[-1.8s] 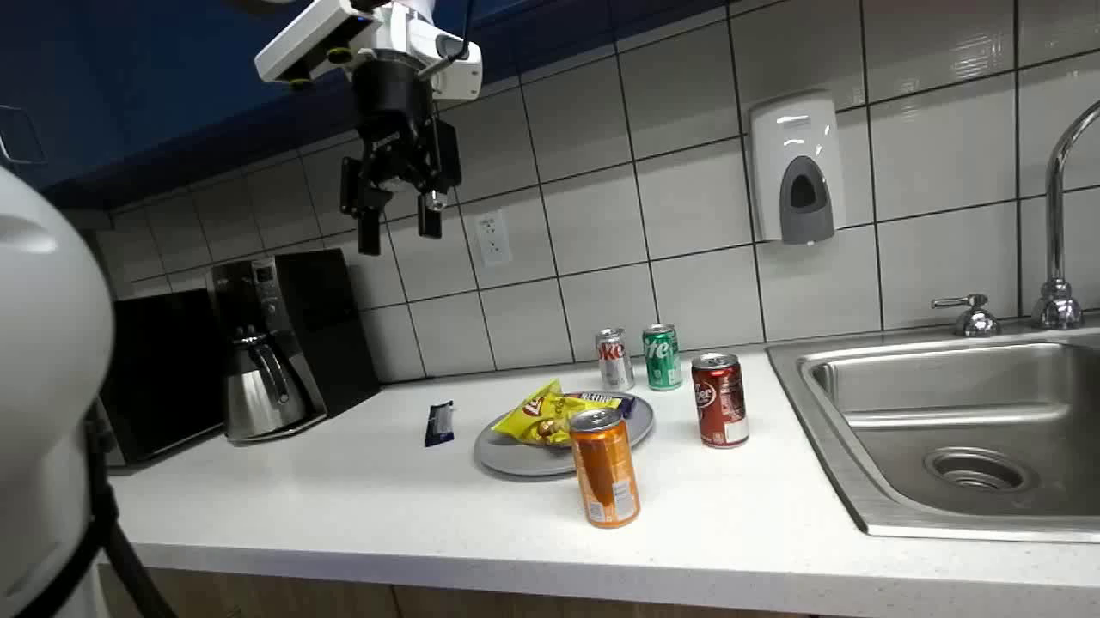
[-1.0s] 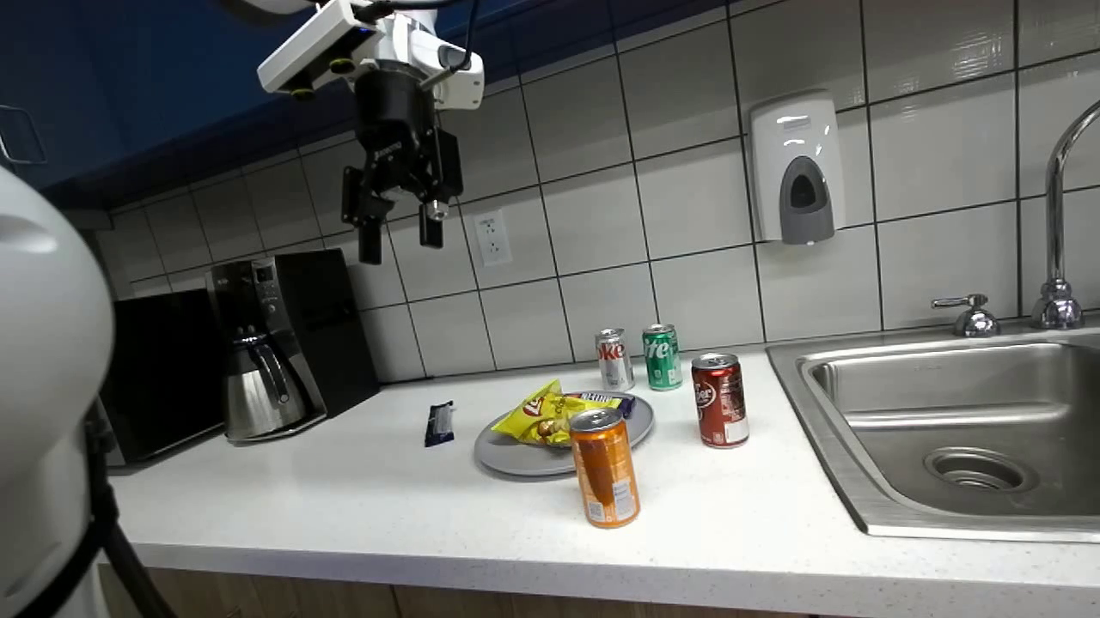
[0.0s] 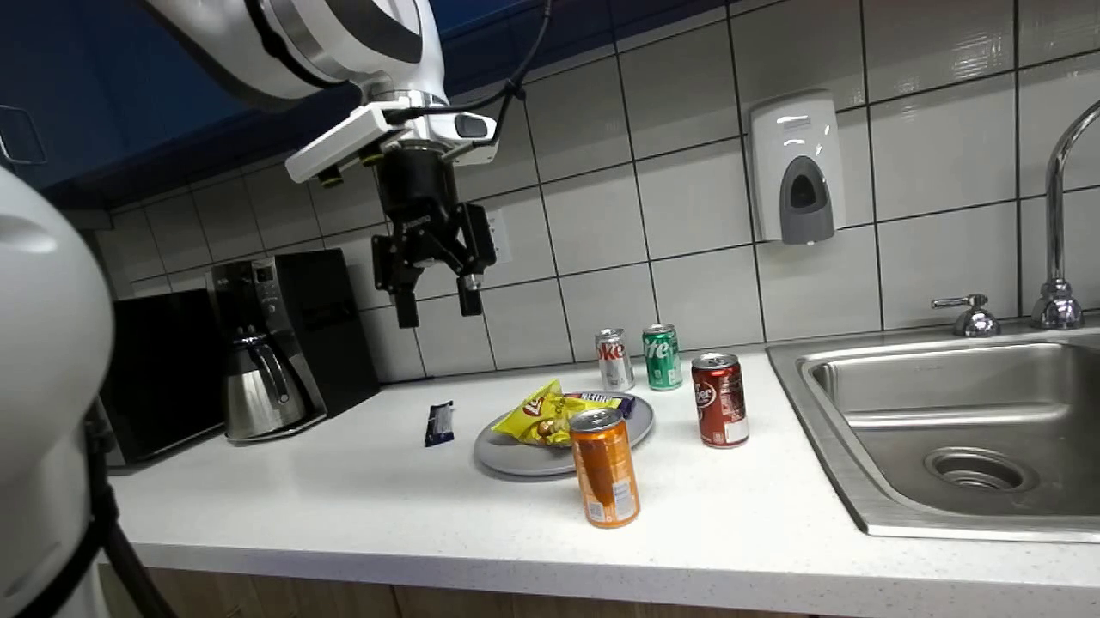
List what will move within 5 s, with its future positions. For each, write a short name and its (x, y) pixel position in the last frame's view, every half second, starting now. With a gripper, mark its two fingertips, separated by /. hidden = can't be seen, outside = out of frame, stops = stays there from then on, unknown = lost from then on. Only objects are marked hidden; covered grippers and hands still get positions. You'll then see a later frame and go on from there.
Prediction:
gripper: (474, 314)/(412, 326) (494, 324)/(429, 343) (509, 324)/(439, 345) (522, 324)/(447, 344) (522, 325)/(447, 344) (532, 324)/(453, 347) (566, 313)/(483, 339) (603, 314)/(523, 337) (629, 318)/(559, 340) (633, 326)/(572, 345) (616, 334)/(560, 352)

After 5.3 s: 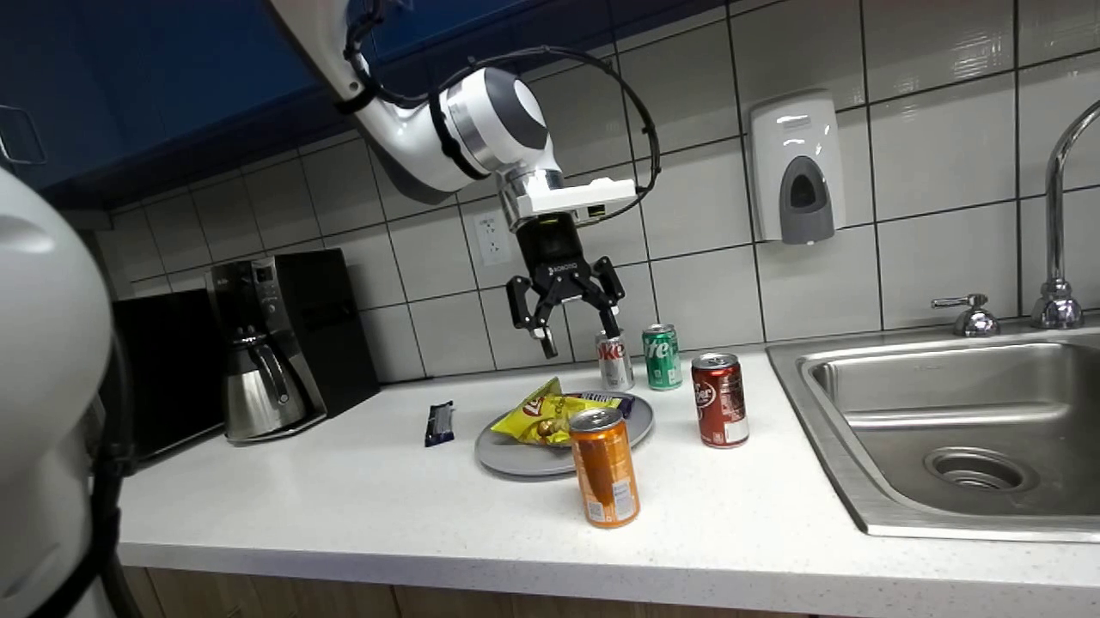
gripper: (612, 338)/(557, 357) (609, 348)/(559, 365) (606, 363)/(561, 379) (597, 371)/(555, 387) (596, 372)/(554, 388) (596, 372)/(554, 388) (596, 372)/(553, 388) (579, 375)/(538, 390) (571, 380)/(532, 398) (571, 384)/(533, 404) (570, 390)/(532, 411)

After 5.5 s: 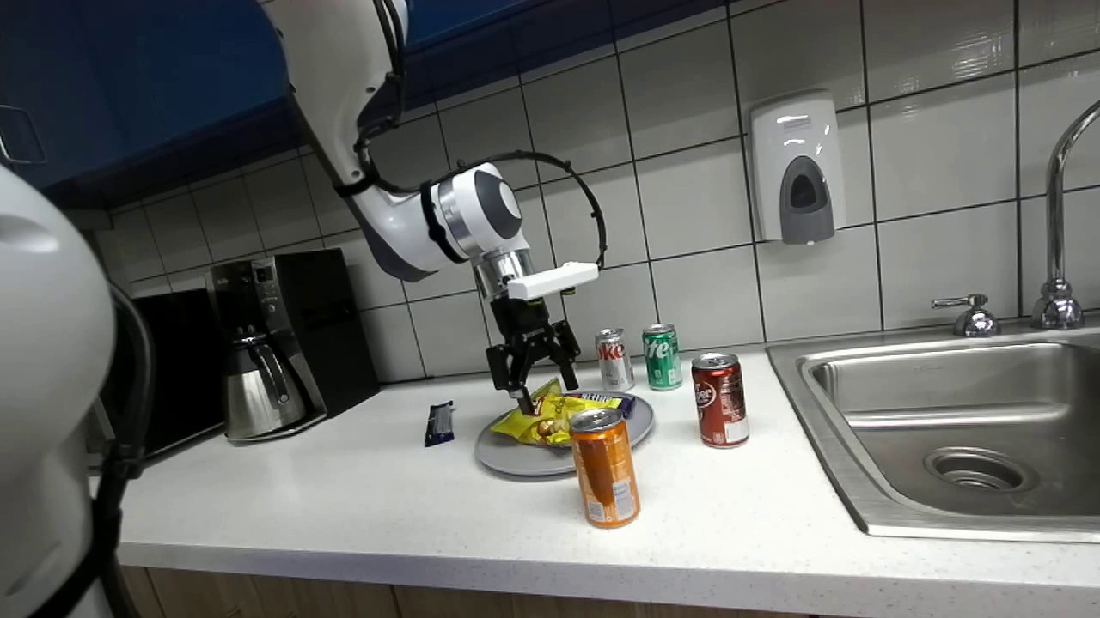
yellow chip bag: (552, 417) (552, 417) (552, 417) (552, 420) (551, 416) (543, 405) (524, 397) (514, 389) (514, 384) stops
gripper: (570, 390)/(532, 412) (572, 393)/(531, 416) (574, 394)/(538, 415) (566, 406)/(554, 414) (562, 409)/(562, 409) (551, 396)/(550, 396) (530, 387)/(529, 388) (521, 377)/(521, 377) (523, 372)/(523, 373) stops

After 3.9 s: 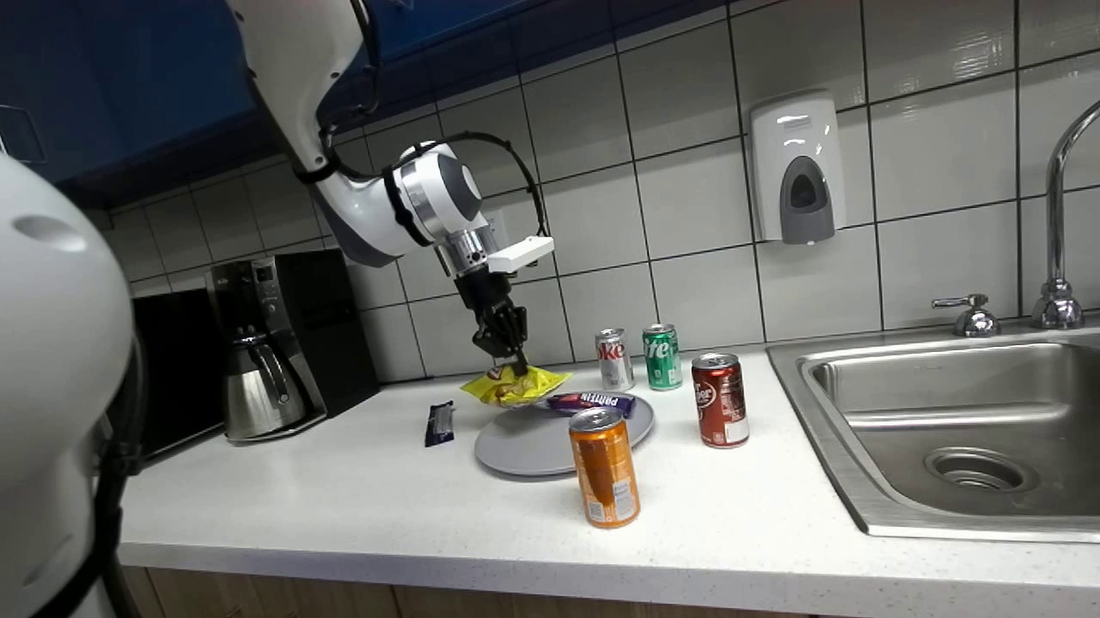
gripper: (523, 373)/(522, 373) (525, 370)/(525, 370) (527, 368)/(527, 369) (532, 368)/(532, 369) (533, 369)/(532, 371) (532, 358)/(525, 372) (530, 351)/(519, 372) (528, 356)/(514, 377) (525, 358)/(507, 381) (524, 360)/(503, 384) (534, 359)/(511, 384)

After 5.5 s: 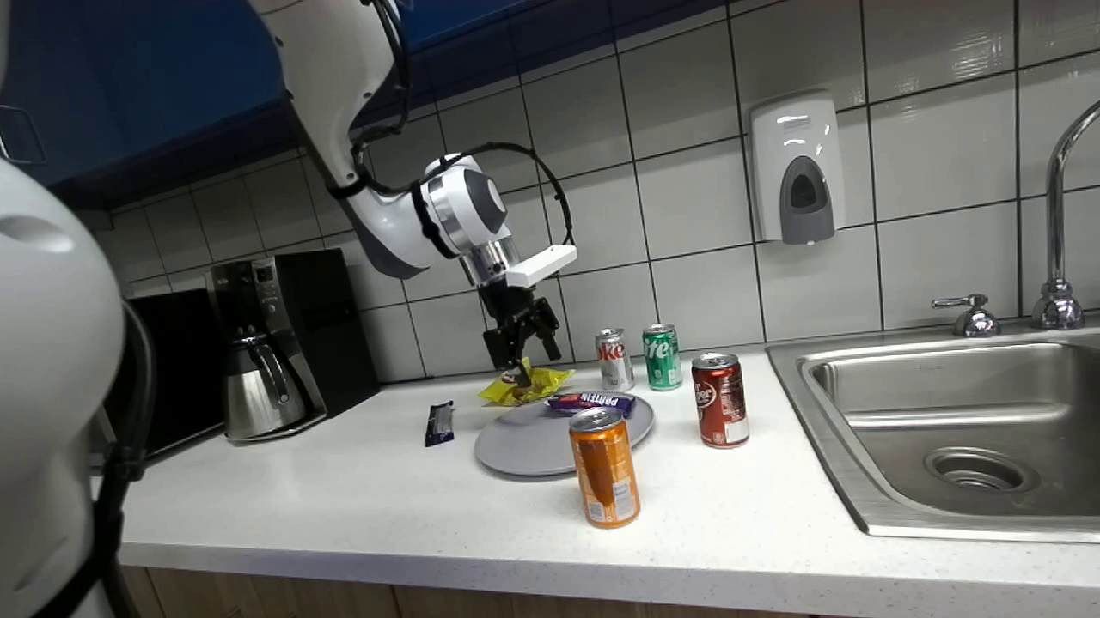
purple protein bar: (591, 403) (591, 403) (591, 403) (591, 403) (591, 403) (591, 403) (592, 403) (593, 403) (592, 402) (583, 401) (562, 397)
gripper: (552, 360)/(527, 385) (569, 359)/(544, 384) (578, 365)/(553, 390) (582, 369)/(557, 394) (584, 374)/(559, 398) (586, 381)/(561, 405) (587, 389)/(563, 413) (586, 398)/(571, 412) (581, 403)/(576, 408) (572, 403)/(568, 407) (551, 401)/(548, 405)

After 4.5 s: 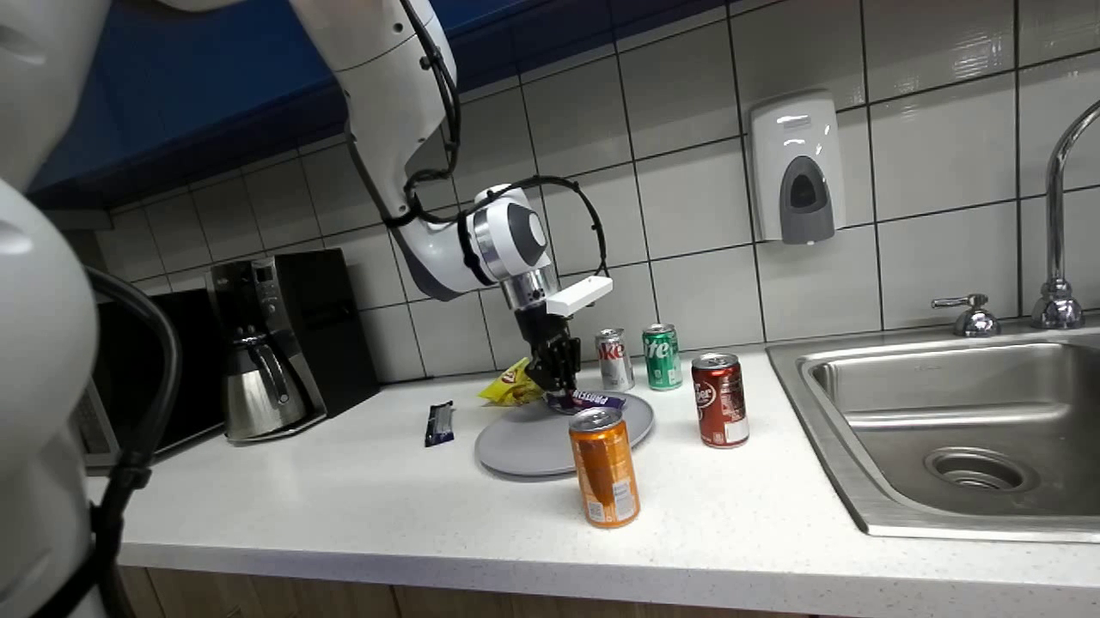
purple protein bar: (584, 402) (564, 398) (543, 394) (523, 390) (502, 392) (491, 393) (485, 392) (480, 394) (474, 397) stops
gripper: (573, 403)/(569, 407) (553, 401)/(549, 405) (532, 396)/(528, 400) (513, 390)/(509, 395) (493, 391)/(489, 395) (484, 392)/(480, 396) (477, 389)/(473, 393) (472, 389)/(468, 393) (466, 392)/(462, 396) (466, 392)/(459, 398) (472, 382)/(450, 400)

